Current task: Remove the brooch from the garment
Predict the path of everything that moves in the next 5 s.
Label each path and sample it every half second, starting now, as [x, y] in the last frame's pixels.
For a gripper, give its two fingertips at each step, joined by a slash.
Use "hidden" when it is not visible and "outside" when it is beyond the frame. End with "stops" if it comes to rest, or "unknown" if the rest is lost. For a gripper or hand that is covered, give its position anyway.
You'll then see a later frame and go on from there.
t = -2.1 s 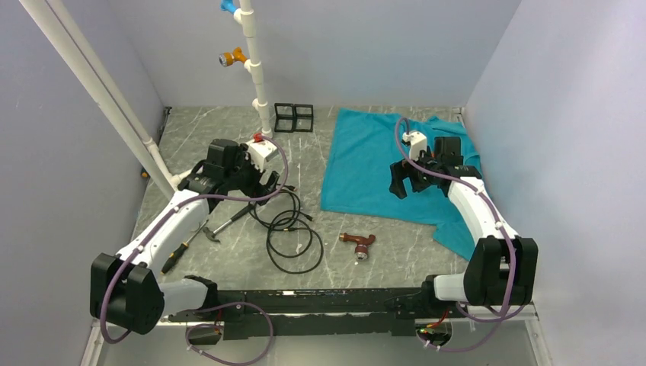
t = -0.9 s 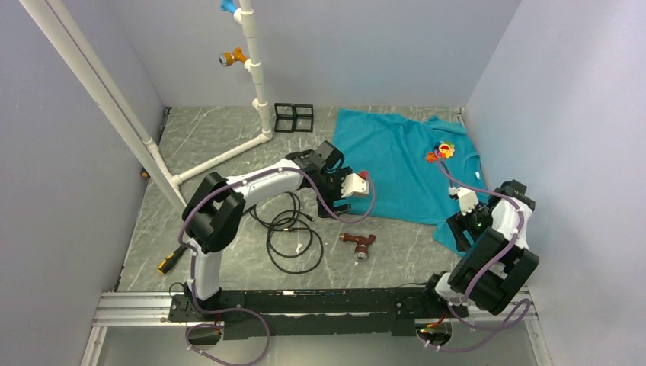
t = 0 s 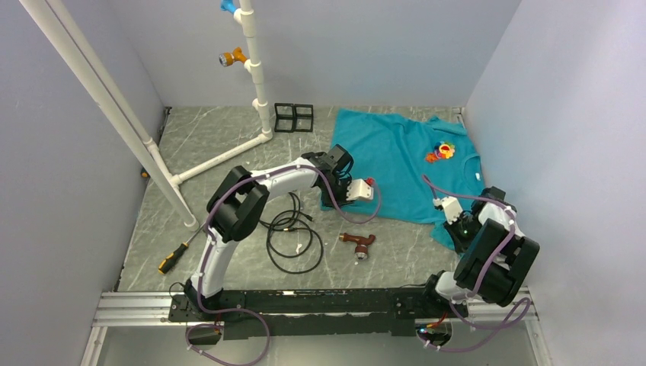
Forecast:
teal T-shirt: [406, 174] [395, 167] [362, 168] [335, 195] [323, 213] stops
orange-gold leaf brooch: [432, 157] [425, 158] [391, 163] [362, 180] [353, 187] [352, 187] [352, 187] [352, 187] [352, 187] [350, 188] [346, 189]
multicoloured flower brooch: [445, 150] [441, 153] [406, 160] [376, 174] [369, 179] [367, 180] [368, 180] [369, 181] [369, 181] [369, 180] [364, 181]
black hinged frame case: [294, 117] [294, 117] [293, 117] [282, 122] stops
robot's left gripper: [338, 204]/[337, 208] [316, 181]/[316, 181] [278, 172]/[278, 172] [247, 220]/[247, 220] [240, 244]/[239, 259] [279, 187]/[284, 212] [298, 164]/[308, 183] [301, 161]/[312, 178] [311, 167]/[321, 186] [320, 166]/[329, 180] [327, 179]/[333, 185]
robot's right gripper: [457, 251]/[458, 251] [435, 227]/[435, 227] [390, 220]/[390, 220] [374, 248]/[374, 248] [383, 271]/[382, 257] [373, 194]/[384, 181] [360, 182]/[370, 175] [349, 189]/[358, 184] [347, 192]/[356, 186] [347, 185]/[354, 184] [341, 184]/[347, 187]

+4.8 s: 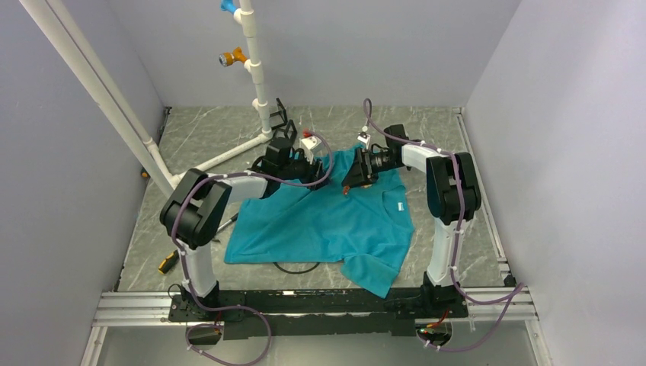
multicoloured flower brooch: [364, 181] [362, 181] hidden hidden [359, 182] [359, 183] [359, 188] [359, 194] [359, 197] stops
robot's left gripper: [326, 174]/[332, 181] [330, 180]/[337, 187] [337, 185]/[344, 191] [340, 186]/[345, 190] [342, 185]/[343, 186] [339, 184]/[340, 184] [338, 191]/[338, 192] [340, 196]/[340, 196] [340, 196]/[340, 196] [339, 192]/[339, 192] [330, 186]/[333, 189]

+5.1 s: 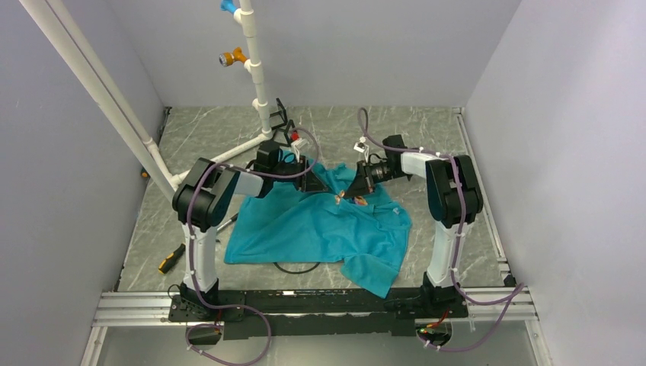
orange-gold leaf brooch: [339, 197] [338, 190] [338, 184] [338, 184] [339, 184] [339, 185] [339, 186] [340, 189] [341, 191] stops
robot's left gripper: [325, 187]/[328, 189] [327, 185]/[329, 186] [333, 192]/[334, 194] [334, 191]/[335, 192] [335, 188]/[336, 189] [335, 188]/[336, 188] [336, 190]/[338, 192] [338, 194]/[338, 194] [338, 196]/[338, 196] stops
robot's right gripper: [344, 196]/[344, 196] [343, 190]/[343, 190] [343, 185]/[343, 185] [342, 185]/[343, 185] [343, 186]/[343, 186] [343, 187]/[343, 187] [343, 187]/[344, 187] [344, 189]/[345, 189] [352, 186]/[354, 182] [348, 191]/[349, 187] [345, 191]/[346, 190]

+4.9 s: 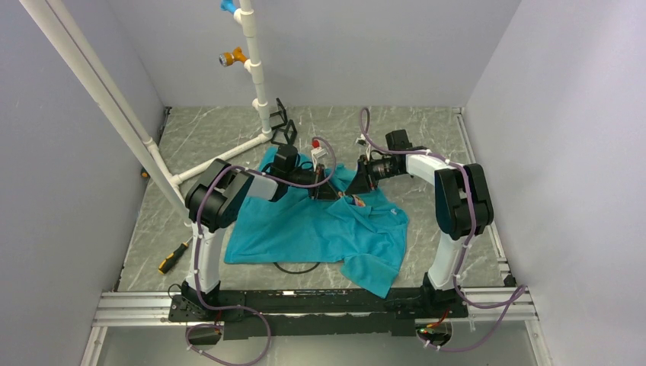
robot's left gripper: [341, 199]/[341, 199] [339, 194]/[340, 197] [335, 187]/[337, 190] [337, 186]/[340, 190] [340, 188]/[343, 191] stops

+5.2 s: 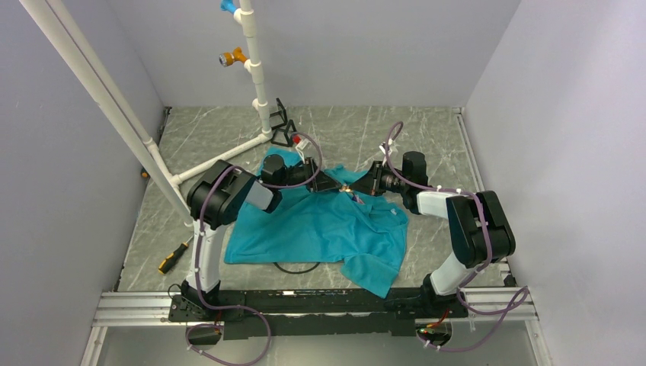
orange-gold leaf brooch: [345, 189] [344, 188] [342, 186] [339, 184] [336, 183] [330, 182] [321, 179] [311, 176] [307, 173] [311, 180] [316, 188]
multicoloured flower brooch: [356, 198] [356, 196] [354, 194] [353, 192] [351, 191] [350, 189] [343, 186] [337, 187] [336, 188] hidden hidden
robot's left gripper: [338, 183]/[341, 184] [334, 185]/[336, 186] [338, 187]/[339, 187] [336, 185]/[336, 185] [329, 182]/[329, 182] [325, 180]/[325, 180] [315, 177]/[315, 177] [305, 173]/[305, 173] [299, 168]/[299, 168] [306, 181]/[306, 181] [310, 183]/[310, 183]
robot's right gripper: [350, 186]/[351, 186] [349, 184]/[350, 183] [347, 184]/[348, 184] [345, 183]/[346, 183] [343, 183]/[347, 181] [346, 181]/[351, 180] [347, 181]/[353, 178] [347, 182]/[354, 178] [349, 180]/[355, 175] [337, 189]/[341, 181] [322, 197]/[326, 185]

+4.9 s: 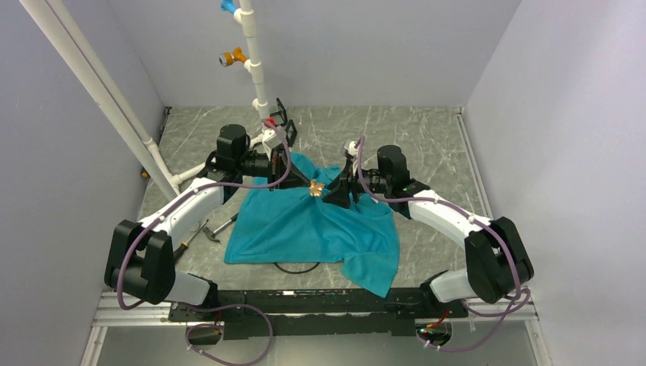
orange-gold leaf brooch: [316, 188] [317, 189] [319, 191] [320, 197] [321, 196] [323, 193] [324, 193] [325, 194] stops
robot's left gripper: [310, 184]/[310, 184] [311, 182]/[311, 182] [312, 184]/[312, 184] [316, 193]/[316, 193] [317, 192]/[317, 192] [320, 191]/[320, 191] stops

